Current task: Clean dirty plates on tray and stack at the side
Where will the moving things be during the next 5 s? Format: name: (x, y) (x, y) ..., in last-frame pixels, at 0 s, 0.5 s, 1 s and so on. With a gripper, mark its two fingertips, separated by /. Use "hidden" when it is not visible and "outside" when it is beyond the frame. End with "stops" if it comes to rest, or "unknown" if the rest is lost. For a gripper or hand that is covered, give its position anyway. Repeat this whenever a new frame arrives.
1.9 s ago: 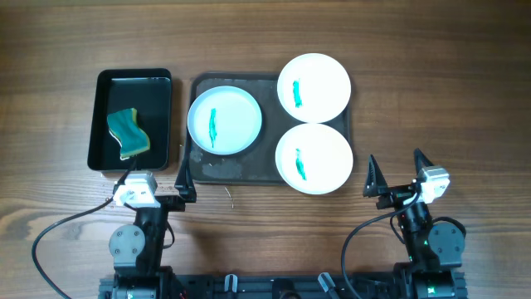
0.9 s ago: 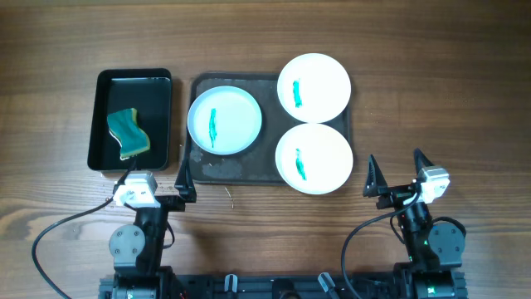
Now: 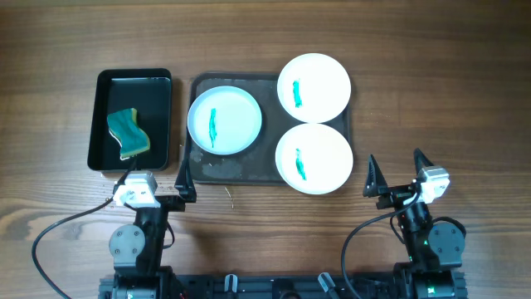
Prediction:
robot's left gripper: (141, 159)/(184, 158) (141, 159)/(184, 158) (141, 159)/(184, 158) (141, 159)/(184, 158) (141, 159)/(184, 158) (141, 159)/(184, 158) (141, 158)/(184, 158) (149, 157)/(190, 159) (143, 131)/(187, 127) (150, 103)/(191, 91) (142, 105)/(184, 94)
robot's right gripper: (372, 156)/(414, 150) (372, 156)/(414, 150) (372, 156)/(414, 150) (372, 156)/(414, 150) (372, 156)/(414, 150) (372, 156)/(414, 150) (377, 153)/(422, 150) (366, 155)/(408, 145) (354, 130)/(392, 125) (351, 107)/(389, 112) (280, 105)/(304, 109)

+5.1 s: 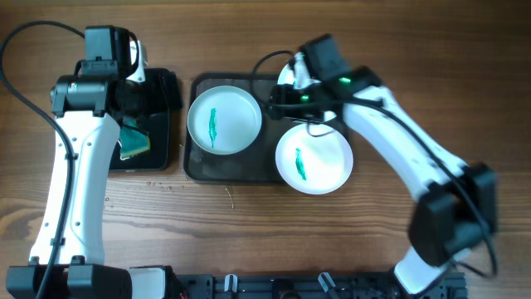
green and yellow sponge: (129, 133) (129, 133) (129, 133) (129, 134) (132, 136) (137, 135) (167, 115) (201, 114) (218, 127) (224, 132) (222, 133)
robot's left gripper: (135, 105)/(179, 94) (131, 105)/(175, 95) (124, 112)/(165, 96) (115, 131)/(144, 114) (124, 137)/(147, 124) (133, 130)/(133, 130) (149, 102)/(149, 102) (210, 116)/(210, 116) (216, 127)/(216, 127) (234, 134)/(234, 134) (210, 128)/(210, 128)
robot's right gripper: (267, 110)/(290, 113) (257, 110)/(268, 111) (258, 119)/(259, 119) (260, 121)/(260, 121) (260, 122)/(261, 122) (260, 122)/(261, 122) (261, 126)/(261, 126) stops

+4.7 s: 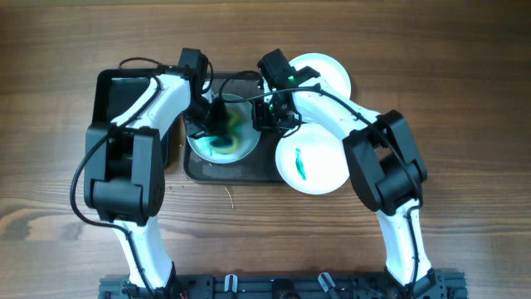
green and yellow sponge: (226, 133) (220, 132) (221, 130) (235, 123) (211, 126) (184, 109) (159, 96) (147, 98) (138, 100) (145, 100) (157, 98)
light blue plate: (223, 129) (225, 129) (227, 128) (229, 126) (229, 129) (231, 129) (234, 122) (241, 95) (248, 71) (245, 81) (233, 117)
robot's left gripper: (221, 132)/(221, 132) (207, 127)/(207, 127) (219, 127)/(219, 127) (230, 116)/(230, 116) (221, 130)/(221, 130) (219, 121)/(219, 121) (144, 92)/(144, 92) (134, 94)/(134, 94) (134, 94)/(134, 94) (136, 94)/(136, 94) (157, 90)/(157, 90)
robot's right gripper: (259, 128)/(259, 128) (258, 128)/(259, 128) (263, 129)/(263, 129) (264, 129)/(264, 129) (263, 129)/(263, 129) (264, 129)/(264, 129) (275, 127)/(275, 127) (281, 94)/(281, 93) (281, 79)/(282, 78) (272, 84)/(273, 84) (264, 127)/(264, 127)

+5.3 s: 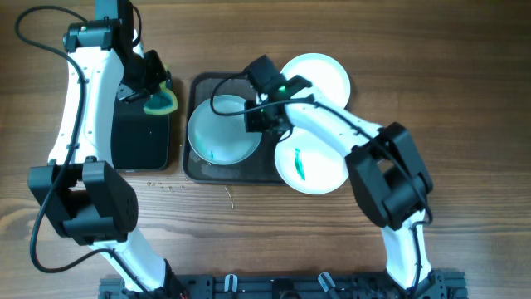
green and yellow sponge: (160, 96) (160, 94) (171, 98) (198, 107) (212, 114) (218, 118) (223, 121) (228, 124) (234, 127) (235, 127) (221, 120)
light blue plate: (224, 130) (223, 129) (226, 126) (233, 118) (236, 115) (236, 113) (236, 116) (236, 119) stops
robot's left gripper: (157, 89)/(157, 89) (157, 88)/(157, 88) (158, 87)/(159, 87) (193, 98)/(193, 97) (222, 120)/(222, 120) (218, 114)/(218, 114) (216, 119)/(216, 119) (235, 115)/(235, 115) (224, 126)/(224, 126) (223, 122)/(223, 122) (225, 129)/(226, 129)
robot's right gripper: (248, 123)/(262, 123) (251, 109)/(261, 107) (255, 115)/(255, 114) (271, 124)/(271, 124) stops

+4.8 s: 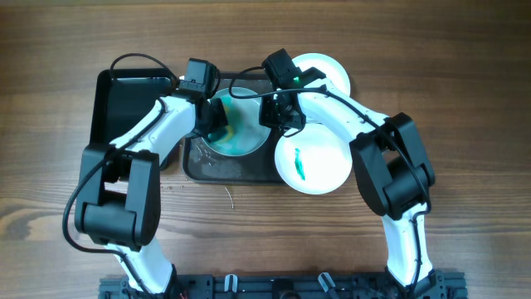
green and yellow sponge: (222, 125) (221, 113) (187, 112) (154, 111) (154, 111) (156, 109) (179, 106) (202, 105) (207, 108) (206, 114) (203, 121)
light blue plate: (236, 121) (236, 123) (245, 100) (254, 78) (261, 82) (256, 97) (321, 82) (384, 99) (395, 123) stops
robot's left gripper: (214, 125)/(214, 125) (215, 108)/(215, 108) (147, 108)/(148, 108) (147, 109)/(147, 109) (146, 108)/(147, 108) (151, 107)/(151, 107) (170, 104)/(170, 104) (203, 104)/(203, 104) (205, 106)/(205, 106) (204, 113)/(204, 113) (200, 118)/(200, 118)
robot's right gripper: (270, 124)/(271, 124) (269, 123)/(269, 123) (282, 109)/(282, 109) (282, 83)/(282, 83) (285, 79)/(285, 79) (288, 97)/(288, 97) (351, 80)/(351, 80) (441, 119)/(441, 119) (420, 141)/(431, 150) (384, 130)/(398, 137) (344, 162)/(360, 166)

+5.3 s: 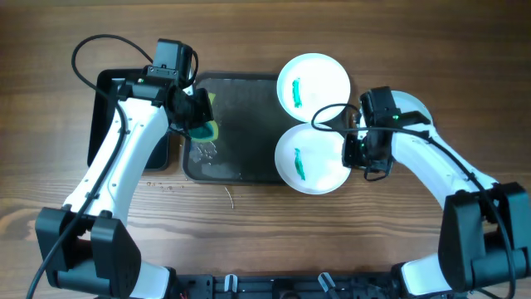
green and yellow sponge: (203, 121) (203, 120) (203, 119) (202, 116) (207, 114) (223, 124) (228, 129) (241, 128) (221, 125) (227, 122) (241, 120)
white plate: (314, 159) (311, 159) (260, 145) (248, 128) (245, 128) (241, 127) (240, 125) (240, 123) (237, 129) stops
robot's left gripper: (200, 117)/(200, 117) (200, 116)/(200, 116) (198, 115)/(198, 115) (198, 112)/(198, 112) (204, 110)/(204, 110) (219, 121)/(219, 121) (232, 125)/(232, 125) (249, 129)/(249, 129) (213, 116)/(213, 116) (244, 127)/(244, 127) (232, 123)/(232, 123)
robot's right gripper: (345, 161)/(355, 163) (347, 162)/(347, 162) (298, 140)/(298, 140) (282, 134)/(284, 135) (273, 129)/(279, 131) (275, 132)/(275, 132) (275, 131)/(275, 132) (275, 131)/(275, 131) (272, 133)/(272, 133) stops

